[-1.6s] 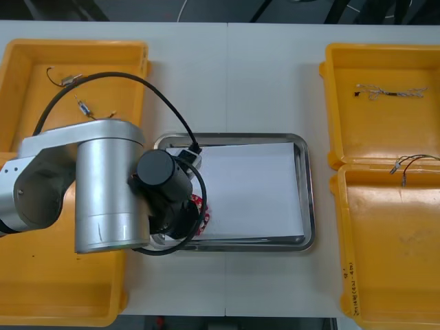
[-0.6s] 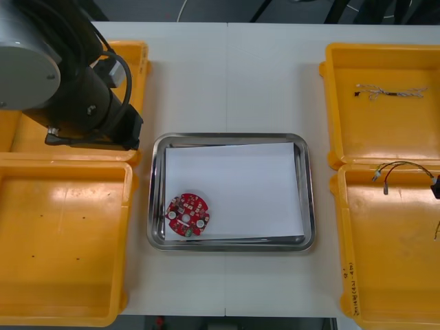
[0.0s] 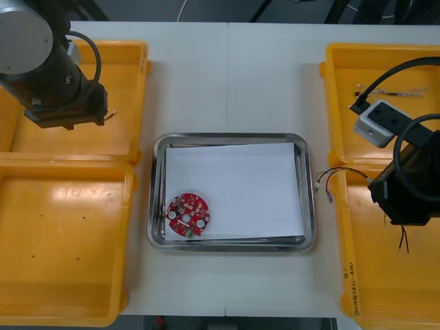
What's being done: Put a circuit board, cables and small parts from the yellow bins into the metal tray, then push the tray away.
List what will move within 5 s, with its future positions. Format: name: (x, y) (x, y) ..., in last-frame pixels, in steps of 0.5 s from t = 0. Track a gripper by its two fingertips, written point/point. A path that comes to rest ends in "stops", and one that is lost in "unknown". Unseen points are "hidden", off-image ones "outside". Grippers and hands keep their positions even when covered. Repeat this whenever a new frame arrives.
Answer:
multicolored wire harness: (366, 196) (339, 198) (311, 200) (292, 204) (279, 209) (266, 214) (261, 221) stops
blue solenoid with black lead: (90, 111) (90, 111) (90, 111) (90, 111) (90, 111) (90, 111) (90, 111) (91, 113) (96, 112) (103, 114) (116, 120)
left gripper: (70, 129)/(100, 124) (71, 122)/(99, 116) (72, 116)/(98, 107) (74, 114)/(97, 104) (75, 117)/(97, 106) (76, 119)/(97, 108) (78, 117)/(96, 107) (84, 115)/(91, 110) (87, 113)/(96, 109) (95, 114)/(104, 110) (107, 118)/(118, 115)
right gripper: (375, 181)/(373, 188) (341, 185)/(339, 191) (308, 188)/(306, 194) (286, 192)/(285, 198) (272, 197)/(271, 203) (259, 201)/(257, 207) (255, 208)/(254, 214) (258, 200)/(252, 221) (267, 197)/(262, 219) (290, 160)/(292, 180) (318, 124)/(327, 140)

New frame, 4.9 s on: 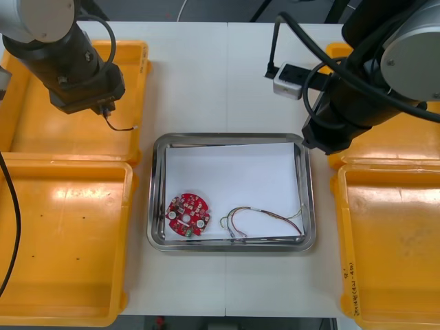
blue solenoid with black lead: (109, 115) (144, 136) (179, 156) (188, 169) (194, 176) stops
left gripper: (100, 114)/(111, 111) (136, 133)/(145, 131) (171, 152)/(180, 151) (181, 164)/(189, 163) (186, 170)/(195, 169) (180, 170)/(200, 169) (161, 159)/(188, 155) (133, 140)/(162, 137) (105, 120)/(134, 122) (86, 104)/(114, 109) (73, 90)/(99, 89)
right gripper: (308, 131)/(316, 148) (356, 99)/(372, 107) (404, 67)/(428, 65) (434, 63)/(439, 67) (426, 47)/(439, 51) (393, 57)/(417, 60) (374, 71)/(401, 74) (369, 74)/(395, 78) (367, 72)/(392, 78) (362, 78)/(386, 86) (353, 84)/(375, 93)

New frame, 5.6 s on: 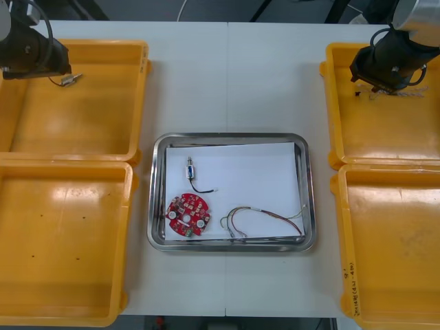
silver solenoid with black lead: (65, 79) (65, 79) (65, 79) (65, 79) (65, 79) (64, 81) (63, 82) (65, 85) (70, 89) (74, 96) (76, 110)
white twisted cable: (389, 92) (389, 92) (389, 92) (389, 92) (389, 93) (391, 91) (392, 90) (395, 93) (400, 99) (403, 105) (396, 111)
left gripper: (45, 76)/(69, 74) (40, 79)/(61, 72) (35, 81)/(53, 70) (38, 84)/(53, 72) (46, 87)/(57, 75) (50, 87)/(59, 78) (55, 87)/(60, 81) (59, 89)/(63, 84) (63, 92)/(66, 88) (66, 99)/(69, 95) (68, 113)/(72, 109)
right gripper: (353, 81)/(374, 91) (354, 87)/(371, 97) (354, 92)/(369, 103) (357, 95)/(366, 103) (360, 95)/(365, 99) (368, 89)/(373, 93) (375, 83)/(381, 87) (383, 85)/(389, 89) (392, 92)/(398, 97) (397, 101)/(403, 106) (388, 108)/(395, 113)

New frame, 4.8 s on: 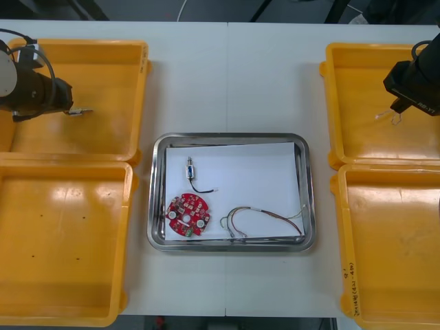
white twisted cable: (399, 111) (390, 111) (390, 120) (386, 116) (385, 115) (387, 111) (395, 121) (395, 121) (393, 122) (383, 122) (383, 122)
left gripper: (65, 112)/(69, 108) (74, 115)/(78, 111) (71, 114)/(80, 107) (57, 109)/(68, 109) (58, 98)/(73, 107) (69, 100)/(82, 113) (71, 100)/(78, 118) (72, 99)/(78, 117) (72, 98)/(78, 116) (74, 99)/(79, 117) (82, 104)/(87, 121)
right gripper: (393, 108)/(399, 113) (382, 108)/(388, 113) (384, 115)/(390, 121) (377, 111)/(396, 124) (375, 109)/(397, 126) (382, 105)/(406, 120) (393, 114)/(399, 119) (388, 111)/(404, 122) (383, 108)/(407, 123) stops

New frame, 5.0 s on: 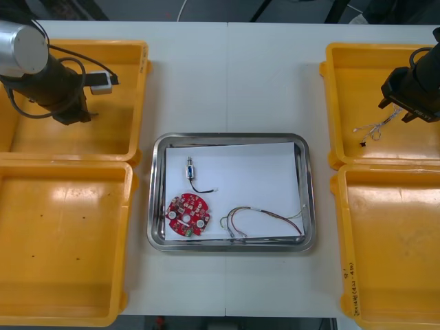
silver solenoid with black lead: (80, 112) (80, 112) (80, 112) (79, 112) (82, 110) (83, 107) (85, 99) (89, 96) (97, 89) (107, 81) (115, 76)
left gripper: (82, 104)/(87, 121) (83, 106)/(86, 124) (83, 109)/(85, 123) (82, 111)/(83, 119) (84, 109)/(85, 117) (85, 106)/(87, 114) (87, 97)/(90, 105) (91, 93)/(94, 101) (105, 85)/(109, 93) (115, 77)/(120, 85) (124, 71)/(128, 78)
right gripper: (380, 107)/(404, 122) (384, 94)/(408, 109) (388, 87)/(412, 102) (392, 89)/(415, 103) (396, 92)/(419, 106) (388, 90)/(409, 106) (388, 93)/(406, 109) (386, 111)/(404, 128) (388, 111)/(404, 129) (381, 113)/(397, 130) (375, 114)/(391, 131)

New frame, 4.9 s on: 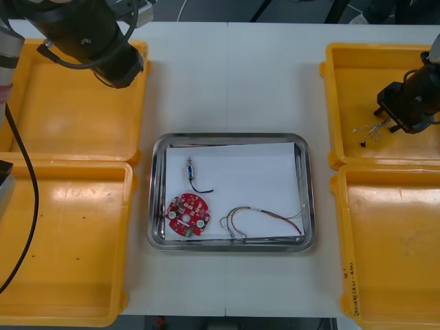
white twisted cable: (383, 122) (383, 122) (382, 124) (384, 121) (394, 105) (404, 74) (403, 52) (362, 89) (320, 126) (285, 150) (257, 160)
right gripper: (375, 114)/(391, 131) (374, 115)/(390, 132) (376, 119)/(386, 129) (382, 118)/(387, 122) (393, 99)/(399, 104) (405, 65)/(411, 70) (405, 42)/(411, 46) (366, 81)/(368, 86) (326, 120)/(325, 126) (293, 146)/(290, 152) (265, 157)/(264, 163)

